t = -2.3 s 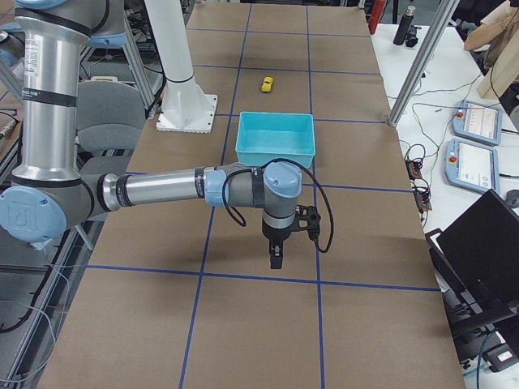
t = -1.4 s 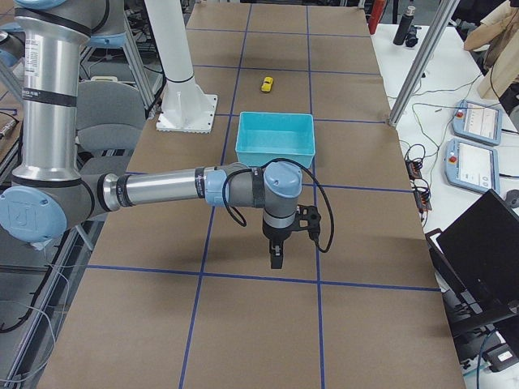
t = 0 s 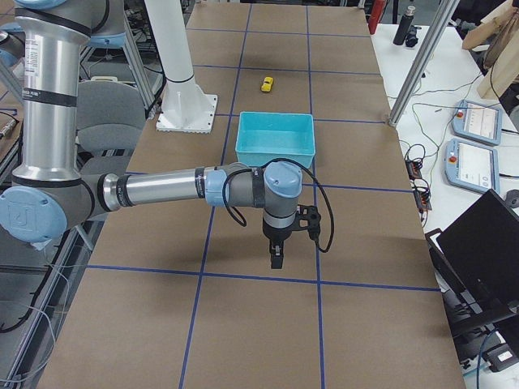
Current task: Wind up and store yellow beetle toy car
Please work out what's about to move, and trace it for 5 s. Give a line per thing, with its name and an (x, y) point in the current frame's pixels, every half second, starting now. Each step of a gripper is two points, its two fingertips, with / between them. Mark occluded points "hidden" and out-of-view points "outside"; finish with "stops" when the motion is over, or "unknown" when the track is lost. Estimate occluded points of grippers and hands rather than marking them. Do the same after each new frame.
robot's left gripper: outside/(297, 4) (303, 3)/(299, 8) (304, 19)/(297, 24) (298, 31)/(286, 35) (296, 38)/(281, 41) (291, 48)/(275, 50) (286, 58)/(269, 57) (279, 67)/(262, 65) (272, 77)/(256, 75) (274, 84)/(258, 82) (275, 89)/(259, 87)

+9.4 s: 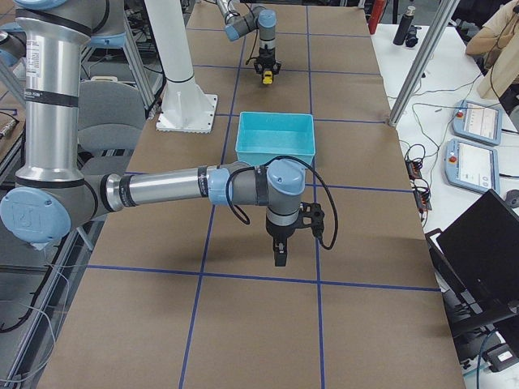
yellow beetle toy car: (268, 77) (269, 78) (270, 79) (269, 78) (268, 77) (268, 73) (268, 71) (267, 72) (266, 74) (265, 90) (265, 99)
robot's left gripper: (269, 85)/(260, 85) (270, 84)/(262, 84) (272, 87)/(263, 87) (271, 87)/(263, 87) (270, 85)/(261, 85) (269, 81)/(261, 80) (269, 78)/(260, 77) (267, 76)/(259, 75) (271, 74)/(258, 73) (273, 72)/(258, 71) (275, 69)/(260, 68)

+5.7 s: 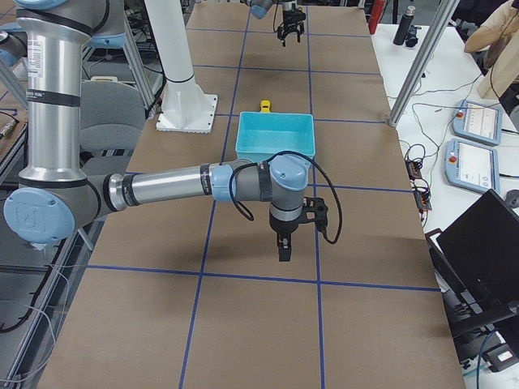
robot's left gripper: (294, 48)/(281, 51) (303, 21)/(294, 27) outside/(298, 5) outside outside outside/(286, 1) stops
robot's right gripper: (281, 231)/(283, 258) (297, 206)/(304, 231) (304, 160)/(318, 178) (299, 121)/(316, 133) (284, 105)/(302, 113) (280, 96)/(299, 102) (271, 89)/(290, 94) (269, 95)/(287, 99) (260, 98)/(277, 102) (260, 102)/(276, 106) (256, 104)/(273, 107)

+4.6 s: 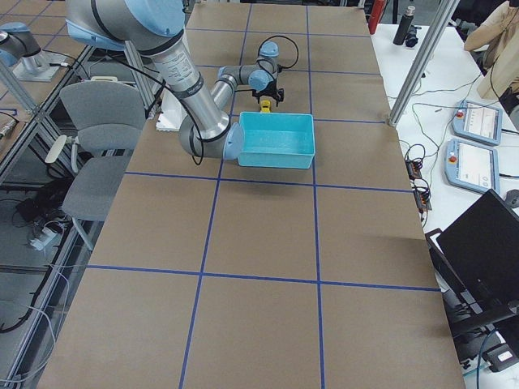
yellow beetle toy car: (265, 108) (265, 108) (265, 106) (264, 100) (263, 92) (268, 109) (274, 128) (275, 137) (274, 142) (273, 146) hidden
robot's right gripper: (260, 103)/(276, 106) (256, 105)/(272, 107) (260, 105)/(270, 107) (262, 100)/(270, 101) (259, 88)/(268, 90) (262, 104)/(271, 105) (269, 124)/(279, 125) (272, 139)/(282, 141) (263, 132)/(281, 135) (263, 132)/(283, 139) (277, 166)/(296, 178)

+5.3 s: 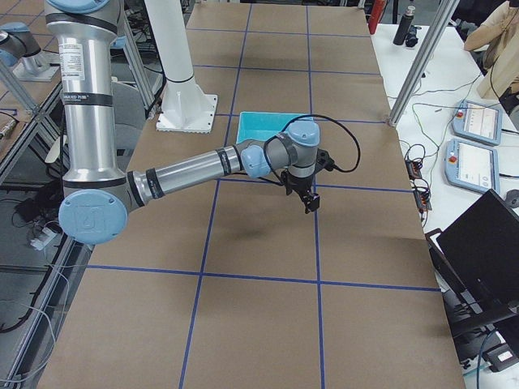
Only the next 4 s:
robot's right gripper: (289, 194)/(307, 211) (288, 232)/(297, 256) (272, 250)/(274, 279) (268, 256)/(264, 287) (276, 256)/(275, 284) (276, 256)/(274, 285) (280, 252)/(278, 280) (284, 243)/(285, 270) (285, 240)/(287, 267)

